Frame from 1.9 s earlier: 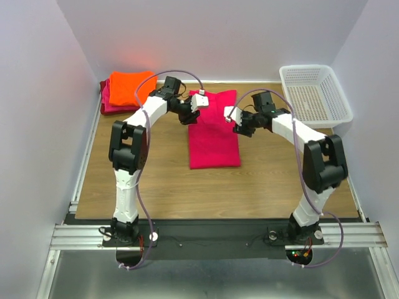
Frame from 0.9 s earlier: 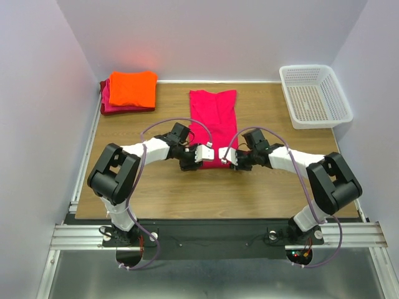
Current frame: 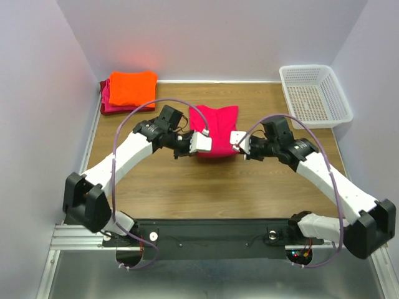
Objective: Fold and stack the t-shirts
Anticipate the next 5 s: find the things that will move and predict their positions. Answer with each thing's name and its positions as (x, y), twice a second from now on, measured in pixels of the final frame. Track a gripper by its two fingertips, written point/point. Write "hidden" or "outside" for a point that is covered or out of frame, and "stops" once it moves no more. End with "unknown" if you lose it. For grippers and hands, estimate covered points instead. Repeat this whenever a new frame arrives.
magenta t-shirt: (215, 131) (217, 159) (217, 157) (218, 163) (215, 165) (211, 160) (209, 159) (206, 158) stops
robot's left gripper: (196, 154)/(196, 155) (195, 162)/(195, 162) (204, 131)/(204, 131) (201, 148)/(201, 148) (193, 144)/(193, 144) (177, 140)/(178, 145) (176, 145)/(179, 147) (177, 158)/(179, 158) (179, 146)/(180, 146) (165, 123)/(166, 123) (191, 171)/(192, 171)
robot's right gripper: (241, 152)/(241, 152) (244, 159)/(244, 159) (243, 141)/(243, 141) (240, 144)/(240, 144) (234, 138)/(234, 138) (230, 141)/(234, 131) (214, 156)/(217, 151) (188, 162)/(191, 157) (185, 171)/(189, 166) (189, 146)/(196, 139) (212, 177)/(217, 175)

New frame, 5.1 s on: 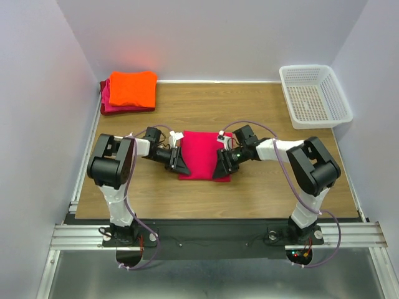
robot's left gripper: (189, 173)/(190, 173) (184, 163)/(185, 163) (190, 156)/(190, 156) (179, 122)/(184, 127) (195, 139)/(201, 139) (190, 139)/(197, 137) (194, 130)/(201, 128) (184, 125)/(193, 123) (135, 113)/(152, 115) (134, 137)/(150, 134) (135, 138)/(151, 134)
robot's right gripper: (213, 177)/(218, 176) (217, 164)/(220, 164) (210, 151)/(213, 151) (212, 138)/(216, 137) (209, 144)/(218, 145) (211, 143)/(220, 144) (209, 129)/(218, 130) (213, 119)/(222, 119) (183, 148)/(190, 136) (184, 179)/(187, 169) (184, 175)/(186, 166)

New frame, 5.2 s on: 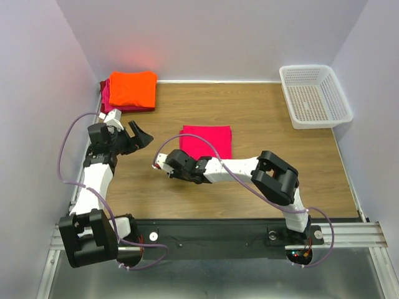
magenta t-shirt: (206, 149) (206, 148) (206, 147) (207, 147) (209, 147) (207, 140) (190, 116) (173, 92) (165, 80) (163, 76) (155, 73)
robot's left gripper: (138, 143)/(152, 138) (154, 155)/(166, 146) (175, 156)/(186, 147) (186, 150)/(194, 141) (190, 142)/(197, 134) (192, 133)/(192, 133) (182, 97)/(183, 97) (165, 74)/(166, 74) (163, 68)/(164, 68) (159, 61)/(160, 61) (150, 59)/(151, 59)
robot's right gripper: (185, 171)/(185, 168) (185, 159)/(185, 159) (184, 157)/(184, 157) (184, 155)/(184, 155) (184, 155)/(184, 155) (184, 155)/(189, 147) (204, 135)/(219, 121) (210, 142)/(225, 128) stops

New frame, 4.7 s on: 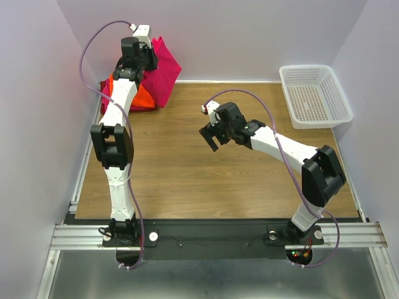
magenta t-shirt: (161, 73) (149, 73) (132, 78) (128, 85) (125, 86) stops
robot's left gripper: (156, 59)/(157, 59) (142, 59)/(143, 59) (125, 67)/(126, 67) (116, 78)/(117, 78) (100, 79)/(106, 79) (93, 73)/(97, 73) (102, 90)/(104, 91) (96, 95)/(97, 95) (92, 69)/(94, 69) (105, 65)/(108, 65) (105, 78)/(108, 77)
robot's right gripper: (210, 142)/(225, 129) (210, 144)/(225, 131) (210, 147)/(224, 134) (209, 148)/(223, 135) (209, 149)/(223, 136) (209, 149)/(223, 136) (212, 152)/(226, 138) (213, 151)/(227, 138) (213, 150)/(227, 137) (213, 150)/(228, 136) (214, 154)/(228, 141)

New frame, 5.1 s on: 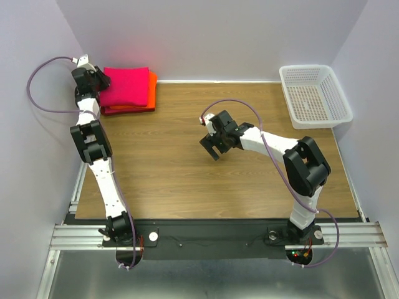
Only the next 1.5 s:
robot's left gripper: (105, 79)/(108, 78) (99, 84)/(109, 80) (55, 35)/(80, 33) (124, 116)/(143, 119)
robot's right gripper: (214, 154)/(228, 141) (217, 151)/(231, 138) (239, 122)/(259, 114) (255, 151)/(274, 147)

